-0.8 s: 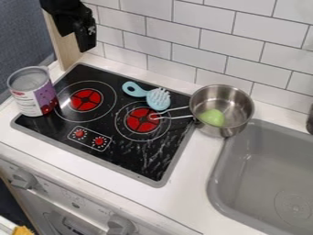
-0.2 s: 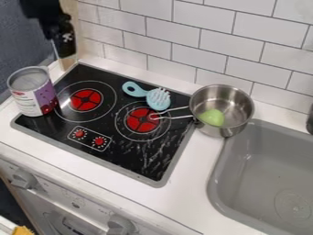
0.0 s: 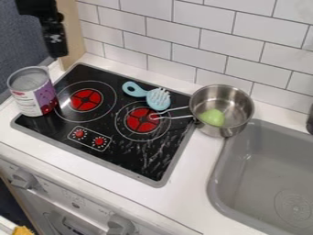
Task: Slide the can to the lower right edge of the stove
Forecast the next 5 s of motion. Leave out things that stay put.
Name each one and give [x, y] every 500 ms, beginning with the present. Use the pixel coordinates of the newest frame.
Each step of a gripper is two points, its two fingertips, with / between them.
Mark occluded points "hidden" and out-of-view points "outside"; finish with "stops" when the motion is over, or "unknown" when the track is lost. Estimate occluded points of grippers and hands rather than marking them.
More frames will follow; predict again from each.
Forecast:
purple and white can: [33, 92] [33, 92] [33, 92] [33, 92] [35, 92] [56, 98] [88, 107] [119, 118] [136, 135] [149, 149] [151, 146]
black robot gripper: [59, 56]/[63, 47] outside outside outside [2, 102]/[15, 79] [29, 111]/[45, 86] [62, 119]/[79, 91] [92, 129]/[111, 100] [107, 142]/[130, 110] [119, 148]/[145, 114] [124, 134]/[149, 102]

